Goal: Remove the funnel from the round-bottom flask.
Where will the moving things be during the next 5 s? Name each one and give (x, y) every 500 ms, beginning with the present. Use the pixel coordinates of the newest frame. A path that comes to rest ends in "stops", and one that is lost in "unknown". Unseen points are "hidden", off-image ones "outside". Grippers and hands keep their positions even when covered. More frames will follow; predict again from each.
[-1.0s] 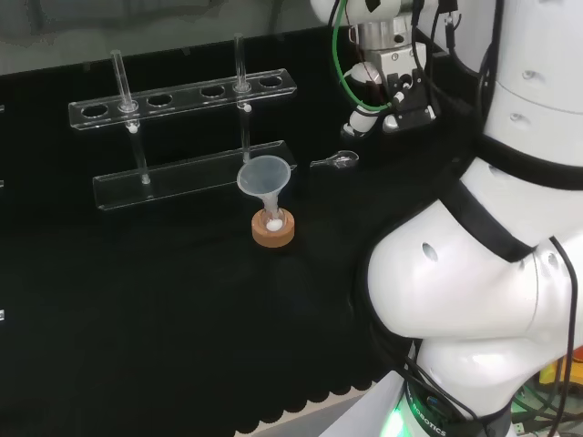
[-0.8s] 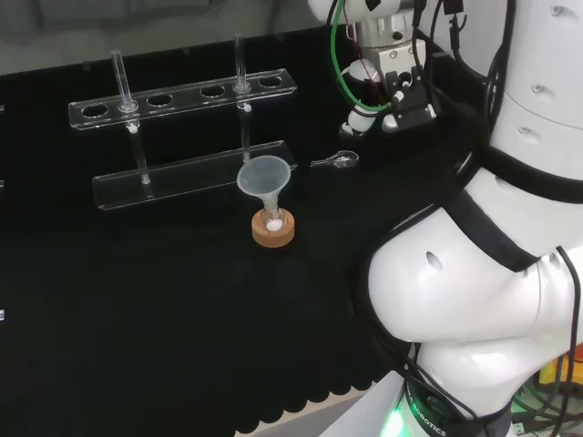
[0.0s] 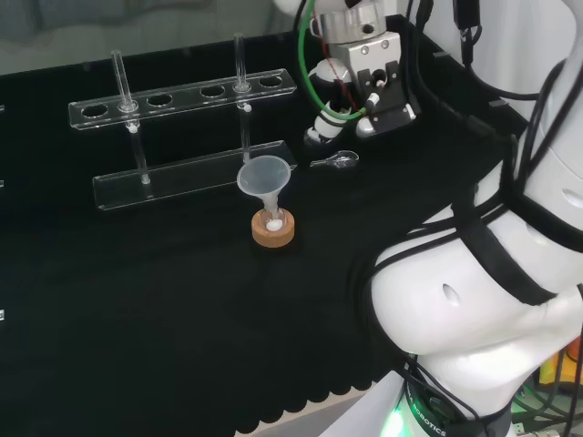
robot's hand: (307, 117) (278, 133) (258, 146) (247, 167) (247, 175) (244, 180) (244, 182) (242, 189) (244, 189) (247, 185) (251, 182)

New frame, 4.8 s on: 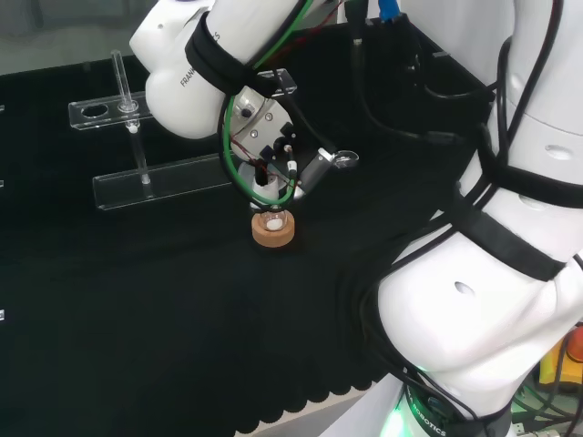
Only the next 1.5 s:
translucent plastic funnel: (266, 181) (264, 176) (265, 171) (269, 152)
robot's hand: (250, 183) (253, 182) (256, 170) (256, 164)

